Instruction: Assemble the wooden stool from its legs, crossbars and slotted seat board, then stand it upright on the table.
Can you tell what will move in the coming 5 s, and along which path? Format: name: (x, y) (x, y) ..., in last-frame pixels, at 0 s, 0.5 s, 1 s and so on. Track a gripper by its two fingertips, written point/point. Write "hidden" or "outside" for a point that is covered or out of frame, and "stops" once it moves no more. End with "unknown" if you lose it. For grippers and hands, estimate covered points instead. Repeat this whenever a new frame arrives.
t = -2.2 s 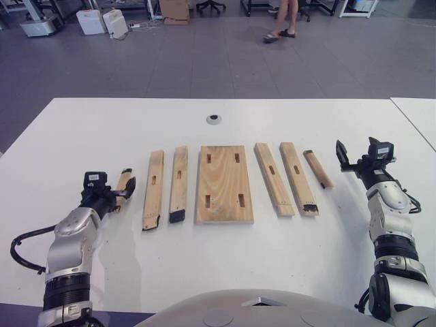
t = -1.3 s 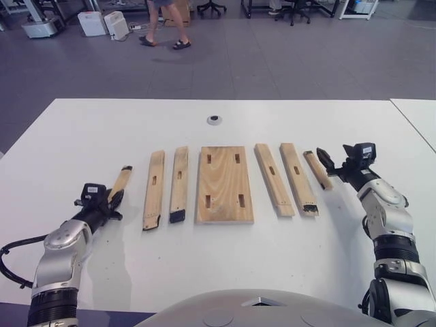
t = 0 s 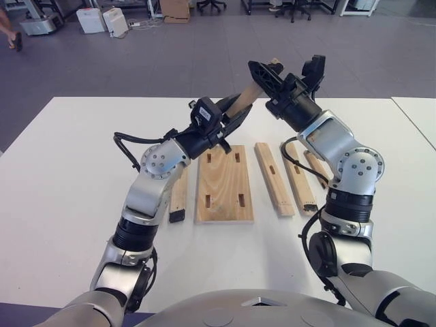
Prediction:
short wooden crossbar: (253, 89) (291, 149) (290, 150) (289, 148) (291, 153) (296, 156) (299, 156) (295, 154) (277, 143) (260, 132) (234, 135)
plain wooden leg: (274, 179) (274, 179) (274, 179) (275, 179) (283, 177) (292, 178) (292, 177) (286, 173) (264, 161) (241, 148) (210, 147)
wooden leg with frayed black tape: (298, 179) (298, 179) (296, 177) (296, 177) (301, 173) (305, 173) (307, 171) stops
left gripper: (240, 94)/(252, 104) (181, 102)/(196, 106) (179, 105)/(195, 108) (181, 107)/(196, 110) (182, 110)/(198, 112) (186, 112)/(201, 115) (188, 112)/(203, 115) (191, 113)/(206, 116) (196, 114)/(210, 114) (201, 114)/(213, 112) (189, 124)/(200, 120)
right gripper: (249, 61)/(271, 64) (291, 130)/(305, 132) (290, 131)/(304, 134) (288, 128)/(302, 131) (286, 134)/(298, 135) (285, 150)/(296, 146) (281, 174)/(299, 168) (283, 181)/(299, 173) (269, 174)/(283, 161) (254, 166)/(268, 150) (249, 172)/(261, 154)

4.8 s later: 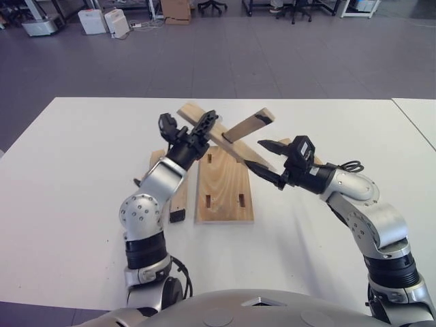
short wooden crossbar: (249, 125) (206, 153) (196, 165) (200, 167) (203, 169) (211, 174) (222, 173) (228, 169) (236, 168) stops
slotted wooden seat board: (224, 184) (224, 184) (224, 184) (223, 185) (222, 186) (218, 185) (222, 180) (226, 178) (231, 176) stops
plain wooden leg: (226, 139) (179, 164) (164, 171) (166, 172) (166, 175) (173, 171) (185, 165) (193, 162) (199, 161) stops
wooden leg with black-taped end: (178, 184) (178, 184) (178, 184) (178, 184) (178, 184) (178, 184) (177, 184) (178, 184) (177, 184) (177, 184) (188, 159)
left gripper: (204, 114)/(215, 111) (157, 143)/(169, 138) (145, 150)/(158, 145) (146, 150)/(161, 146) (146, 153)/(161, 149) (158, 148)/(173, 145) (174, 130)/(194, 127) (177, 93)/(207, 89) (134, 93)/(178, 94) (164, 175)/(189, 182) (173, 165)/(191, 171)
right gripper: (245, 161)/(258, 142) (257, 196)/(268, 179) (255, 203)/(265, 188) (263, 201)/(274, 188) (275, 199)/(287, 188) (278, 194)/(291, 182) (285, 183)/(299, 173) (303, 161)/(320, 154) (310, 158)/(327, 149) (303, 162)/(320, 154) (291, 135)/(308, 128)

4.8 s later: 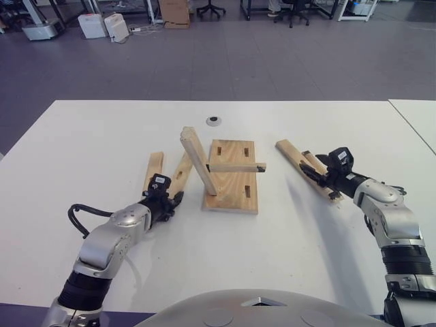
short wooden crossbar: (236, 168) (236, 168) (236, 168) (236, 168) (236, 168) (236, 168) (270, 158) (275, 158) (272, 160) (268, 162) (263, 166)
slotted wooden seat board: (232, 176) (232, 176) (232, 176) (232, 176) (232, 176) (232, 176) (254, 169) (258, 167) (255, 167) (253, 168) (252, 170)
plain wooden leg: (199, 161) (199, 161) (199, 161) (199, 161) (199, 161) (199, 161) (236, 156) (242, 156) (239, 159) (235, 161) (229, 161)
wooden leg with black-taped end: (177, 184) (203, 120) (229, 57) (259, 85) (291, 136) (298, 164) (314, 150) (314, 148) (309, 150) (305, 152) (301, 161)
left gripper: (166, 187)/(183, 191) (185, 131)/(202, 140) (204, 75)/(222, 88) (195, 76)/(216, 91) (179, 90)/(203, 108) (172, 87)/(199, 105) (187, 78)/(215, 99) (199, 73)/(229, 95) (209, 70)/(240, 90) (219, 66)/(252, 86) (213, 52)/(246, 70)
right gripper: (300, 163)/(315, 155) (278, 92)/(296, 88) (257, 20)/(276, 20) (281, 49)/(299, 52) (316, 104)/(331, 108) (323, 135)/(338, 139) (328, 118)/(346, 122) (318, 119)/(338, 120) (304, 127)/(325, 124) (290, 134)/(312, 127) (302, 109)/(321, 99)

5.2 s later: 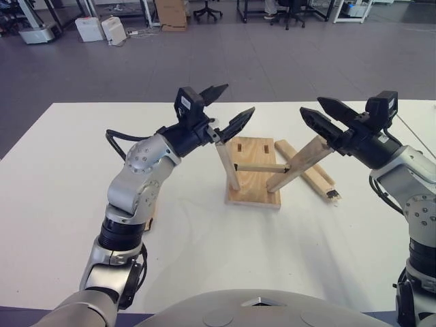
short wooden crossbar: (262, 168) (229, 176) (212, 182) (207, 174) (208, 158) (211, 143) (222, 139) (233, 134) (240, 131) stops
short wooden crossbar: (318, 169) (318, 169) (319, 169) hidden hidden hidden hidden hidden (321, 47) (230, 26) (142, 83)
slotted wooden seat board: (253, 172) (239, 181) (236, 189) (235, 191) (237, 188) (239, 186) (241, 187) (243, 189) stops
plain wooden leg: (227, 161) (194, 158) (183, 160) (189, 151) (205, 136) (222, 123) (240, 124) (258, 124) (268, 124) stops
wooden leg with black-taped end: (300, 163) (265, 183) (241, 198) (221, 193) (204, 174) (192, 157) (200, 146) (207, 135) (211, 128) stops
wooden leg with frayed black tape: (307, 171) (307, 170) (299, 171) stops
left gripper: (228, 84)/(255, 107) (138, 78)/(163, 89) (178, 162)/(188, 186) (194, 190)/(199, 217) (194, 182)/(201, 205) (192, 166)/(201, 185) (180, 120)/(196, 135) (169, 74)/(192, 84) (185, 18)/(210, 19) (200, 11)/(219, 10) (128, 67)/(140, 62)
right gripper: (300, 108)/(317, 97) (260, 181)/(273, 166) (269, 172)/(279, 157) (268, 167)/(274, 151) (261, 164)/(264, 147) (262, 158)/(263, 140) (293, 137)/(300, 125) (325, 116)/(337, 110) (313, 61)/(331, 51) (249, 32)/(268, 11) (307, 67)/(331, 51)

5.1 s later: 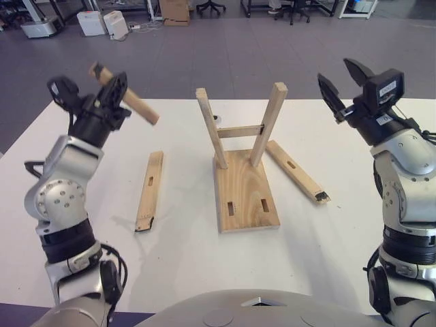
short wooden crossbar: (125, 94) (130, 158) (129, 167) (132, 166) (136, 165) (138, 165) (120, 126) (125, 54) (206, 17) (262, 103) (305, 168)
wooden leg with black-edged end: (150, 191) (150, 191) (150, 191) (149, 191) (147, 191) (146, 191) (140, 151) (158, 81) (228, 54) (262, 137) (320, 185)
left gripper: (113, 78)/(125, 72) (120, 147)/(129, 142) (117, 157)/(127, 152) (122, 152)/(136, 150) (126, 148)/(145, 149) (131, 165)/(151, 168) (126, 162)/(146, 165) (137, 102)/(159, 109) (195, 73)/(219, 89) (223, 142)/(240, 166) (201, 153)/(228, 182)
right gripper: (318, 74)/(344, 59) (317, 117)/(339, 109) (317, 121)/(338, 114) (314, 123)/(335, 115) (312, 125)/(332, 117) (311, 126)/(330, 118) (303, 103)/(322, 97) (280, 49)/(300, 46) (252, 0)/(274, 0) (290, 91)/(308, 95) (345, 149)/(360, 155)

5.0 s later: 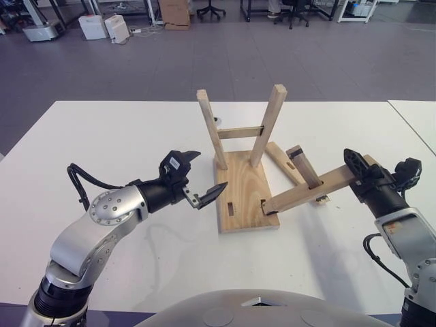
short wooden crossbar: (240, 131) (242, 130) (245, 128) (248, 126) (251, 124) stops
short wooden crossbar: (305, 168) (294, 160) (289, 163) (284, 166) (279, 170) stops
slotted wooden seat board: (245, 189) (249, 188) (253, 185) (257, 183) (261, 180) stops
plain wooden leg: (268, 124) (270, 123) (272, 120) (274, 117) (276, 114) stops
wooden leg with black-taped end: (211, 128) (215, 128) (218, 127) (221, 125) stops
wooden leg with black-edged end: (320, 185) (320, 171) (319, 167) (318, 164) (317, 160) stops
wooden leg with frayed black tape: (298, 172) (298, 172) (298, 172) (298, 172) (298, 172) (306, 163) (312, 155) hidden (279, 0) (229, 55) (180, 137)
left gripper: (201, 153)/(228, 182) (202, 149)/(229, 177) (202, 148)/(229, 176) (202, 146)/(229, 174) (202, 145)/(229, 172) (196, 114)/(228, 135) (192, 89)/(227, 105) outside outside outside (164, 113)/(176, 108)
right gripper: (345, 149)/(360, 155) (336, 129)/(354, 136) (357, 94)/(381, 98) (379, 59)/(409, 61) (401, 23)/(435, 24) (353, 107)/(377, 104) (314, 130)/(333, 126) (299, 4)/(333, 0) (282, 9)/(321, 0) (292, 81)/(325, 70) (305, 189)/(321, 175)

